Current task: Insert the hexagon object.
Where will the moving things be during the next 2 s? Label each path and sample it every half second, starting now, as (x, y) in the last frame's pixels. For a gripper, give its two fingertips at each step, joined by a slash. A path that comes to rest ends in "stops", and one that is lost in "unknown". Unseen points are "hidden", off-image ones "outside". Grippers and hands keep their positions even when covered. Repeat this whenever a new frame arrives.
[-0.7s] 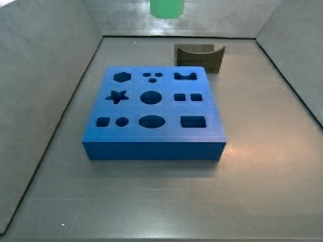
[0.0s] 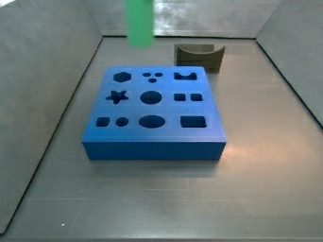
green hexagonal peg: (140, 15) (122, 41) (112, 51) (115, 57) (122, 64)
robot gripper: outside (107, 33)/(132, 38) (99, 45)/(119, 50) (104, 55)/(123, 60) (112, 65)/(130, 71)

